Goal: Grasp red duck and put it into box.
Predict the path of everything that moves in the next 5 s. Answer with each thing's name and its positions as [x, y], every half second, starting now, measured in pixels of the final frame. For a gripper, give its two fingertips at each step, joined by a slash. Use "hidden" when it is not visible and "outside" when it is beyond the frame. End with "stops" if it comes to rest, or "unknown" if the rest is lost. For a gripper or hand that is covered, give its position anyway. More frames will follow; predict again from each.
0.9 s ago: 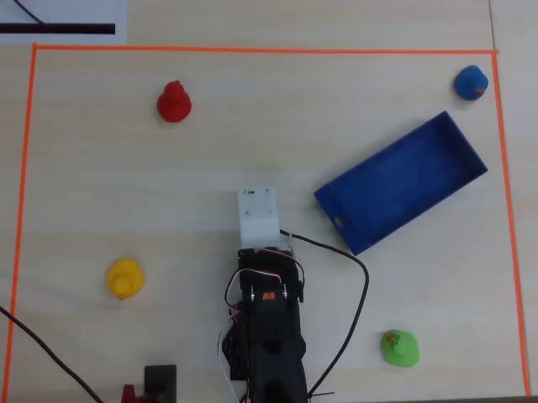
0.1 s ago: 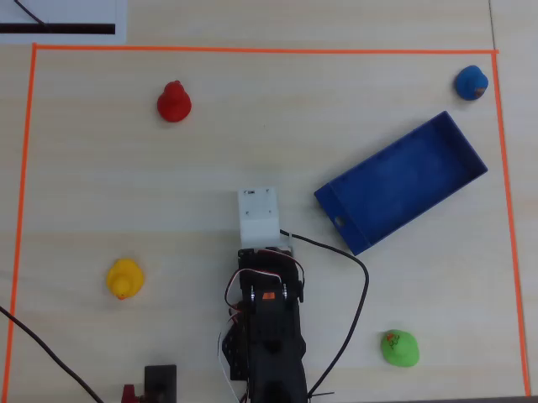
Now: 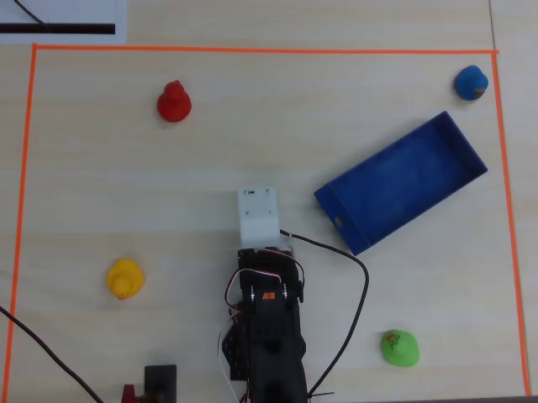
gripper: [264, 252]/[256, 252] [264, 252]/[256, 252] [264, 252]/[256, 252] [264, 252]/[256, 252] [264, 252]/[257, 252] [244, 212]/[233, 214] [202, 159]/[173, 168] [198, 105]/[166, 113] [188, 82]/[153, 87] [189, 85]/[153, 90] [190, 90]/[179, 91]

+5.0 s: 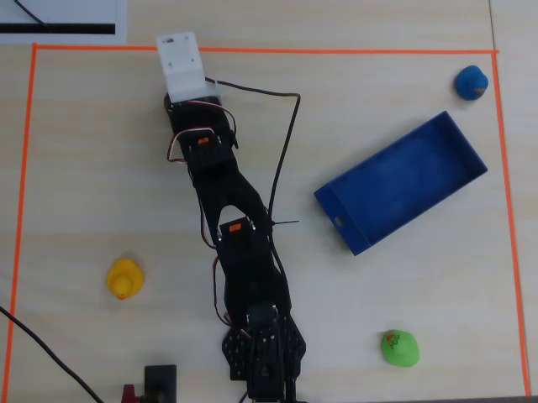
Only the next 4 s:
red duck: [181, 100] hidden hidden hidden hidden hidden hidden [409, 188] [409, 188]
gripper: [190, 90]/[179, 91] [195, 87]/[189, 88] [283, 79]/[277, 77] [442, 144]/[438, 139] [429, 181]/[425, 176] [431, 187]/[425, 180] [431, 171]/[421, 157] [307, 197]/[307, 197] [268, 246]/[268, 246]

